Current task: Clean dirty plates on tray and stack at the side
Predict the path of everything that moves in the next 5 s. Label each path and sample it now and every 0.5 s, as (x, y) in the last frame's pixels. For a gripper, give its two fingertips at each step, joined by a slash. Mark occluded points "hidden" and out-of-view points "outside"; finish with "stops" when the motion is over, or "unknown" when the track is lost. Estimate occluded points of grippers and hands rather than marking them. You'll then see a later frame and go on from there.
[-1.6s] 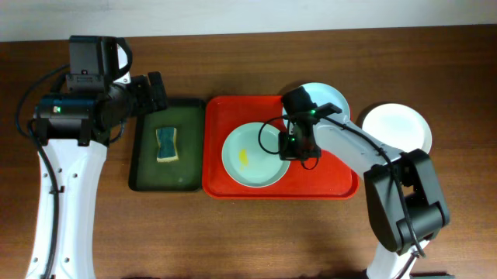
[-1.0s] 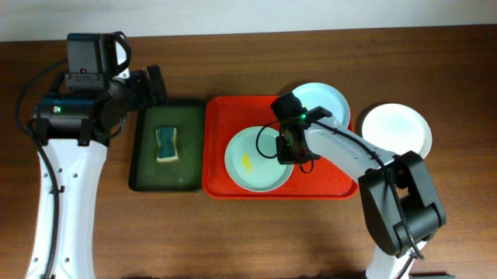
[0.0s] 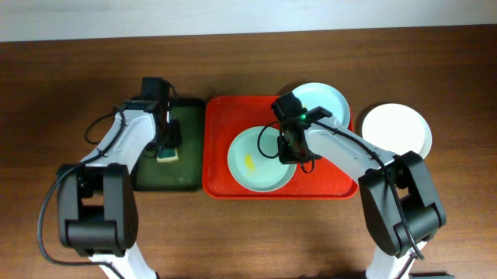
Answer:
pale green plate: (262, 159) (262, 159) (262, 159) (262, 158) (254, 155) (247, 152) (249, 152) (246, 157) stops
green and yellow sponge: (167, 145) (163, 133) (159, 122) (158, 117) (158, 117) (158, 117) (159, 119) (170, 128) (207, 130) (228, 141) (235, 139)
robot's left gripper: (158, 145)/(171, 143) (165, 140)/(165, 140) (157, 119)/(157, 119) (158, 120)/(158, 120) (158, 120)/(158, 120) (158, 120)/(158, 120) (158, 120)/(158, 120) (160, 137)/(160, 137) (223, 136)/(223, 136) (231, 151)/(231, 151) (241, 154)/(241, 154)
robot's right gripper: (297, 157)/(297, 157) (292, 158)/(303, 157) (292, 158)/(303, 157) (298, 158)/(298, 158) (283, 161)/(285, 161) (282, 156)/(284, 156) (285, 154)/(285, 154) (281, 163)/(281, 163) stops

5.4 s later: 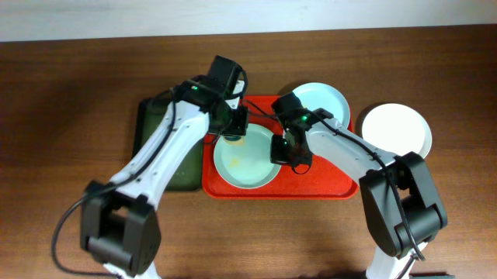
green and yellow sponge: (235, 127) (230, 149) (230, 155) (229, 154) (233, 153) (235, 153) (221, 149) (189, 139) (171, 134) (175, 139) (177, 141)
robot's left gripper: (241, 131)/(241, 131) (233, 158)/(233, 158) (233, 161)/(233, 161) (232, 159)/(233, 159) (228, 150)/(228, 150) (254, 155)/(254, 155) (237, 164)/(237, 164) (213, 128)/(213, 128) (175, 143)/(175, 143) (168, 145)/(193, 143) (148, 115)/(186, 109)
robot's right gripper: (282, 161)/(282, 161) (275, 161)/(289, 163) (273, 148)/(298, 150) (282, 159)/(283, 159) (282, 158)/(283, 158) (283, 158)/(283, 158) (283, 159)/(283, 159) (284, 159)/(284, 159) (283, 160)/(284, 161) (281, 165)/(290, 167) (285, 165)/(285, 166)

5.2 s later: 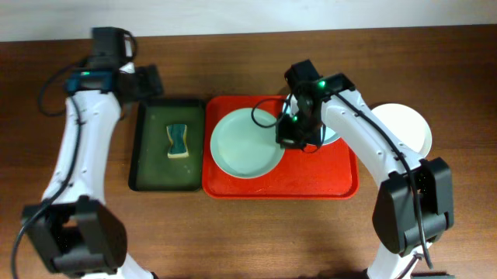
pale green plate: (247, 143) (187, 135) (175, 103) (207, 113) (329, 94) (407, 135) (400, 134) stops
light blue plate: (316, 114) (316, 114) (316, 114) (316, 114) (316, 114) (316, 114) (316, 114) (316, 114) (316, 114) (319, 113) (297, 139)
robot's left gripper: (115, 94)/(155, 83) (79, 96)/(119, 80) stops
robot's right gripper: (281, 146)/(281, 146) (223, 133)/(223, 133) (200, 105)/(200, 105) (221, 118)/(222, 118) (369, 108)/(369, 108) (434, 159)/(435, 160) (360, 131)/(386, 138) (275, 131)/(308, 122) (284, 129)/(293, 127) (288, 129)/(293, 128) (266, 143)/(266, 143)

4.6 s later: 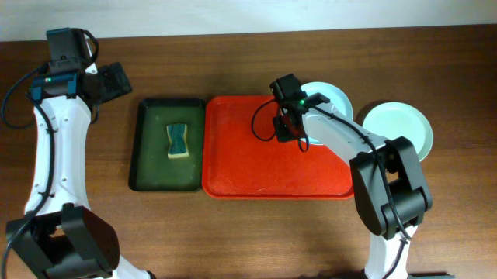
light blue plate: (319, 113) (297, 139) (292, 142) (291, 143) (291, 143) (291, 143) (290, 143) (282, 146) (269, 150) (264, 151) (264, 151)
robot's right gripper: (290, 132)/(294, 131) (254, 149)/(254, 149) (299, 123)/(318, 129) (320, 137)/(338, 142) (318, 141)/(336, 145) (313, 142)/(331, 145) (319, 148)/(327, 149) (322, 149)/(322, 149) (297, 147)/(298, 147) (298, 156)/(302, 157) (297, 153)/(298, 153)

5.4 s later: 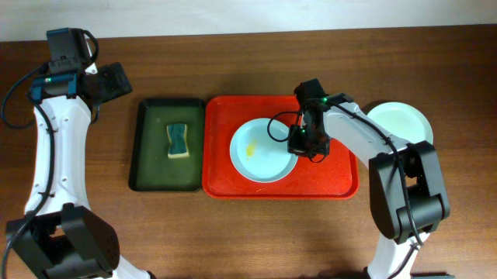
light blue plate: (264, 150) (265, 145) (262, 145) (262, 145) (262, 145) (262, 145) (262, 145) (261, 145) (254, 146) (253, 147) (249, 152)
green and yellow sponge: (177, 141) (177, 141) (177, 141) (177, 141) (177, 141) (178, 141) (169, 133) (168, 126) (168, 125) (171, 128) (197, 122)
robot's left gripper: (79, 96)/(119, 81) (79, 96)/(119, 81) (79, 96)/(119, 81) (169, 120)/(187, 117) (165, 143)/(178, 140) (171, 146)/(184, 144) (168, 137)/(168, 137) (166, 126)/(166, 126) (166, 135)/(166, 135) (172, 131)/(172, 131) (200, 125)/(200, 125)
robot's right gripper: (298, 154)/(298, 154) (298, 152)/(298, 152) (288, 145)/(303, 148) (285, 144)/(306, 148) (285, 145)/(307, 148) (285, 145)/(307, 148) (287, 145)/(305, 148) (295, 150)/(296, 150) (287, 152)/(287, 152) (286, 152)/(286, 152) (279, 154)/(286, 155)

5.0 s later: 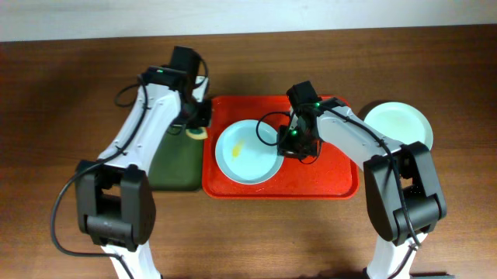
light blue plate: (249, 152) (249, 152) (249, 152) (249, 152) (250, 153) (251, 153) (250, 153) (250, 153) (252, 150) (249, 143) (196, 152)
green and yellow sponge: (197, 122) (223, 130) (231, 137) (244, 145) (235, 148) (230, 150) (195, 139) (168, 132) (170, 136) stops
robot's left gripper: (200, 125)/(200, 125) (227, 135)/(227, 135) (236, 142)/(236, 142) (258, 155)/(258, 155) (232, 150)/(232, 150) (261, 164)/(261, 164) (187, 121)/(187, 121) (164, 135)/(172, 134) (116, 106)/(155, 95) stops
robot's right gripper: (279, 154)/(286, 155) (283, 155)/(284, 155) (283, 155)/(284, 155) (284, 155)/(284, 155) (284, 155)/(284, 155) (285, 155)/(285, 155) (284, 155)/(284, 155) (283, 154)/(286, 155) (284, 151)/(293, 153) (288, 142)/(288, 142) (231, 146)/(231, 146)

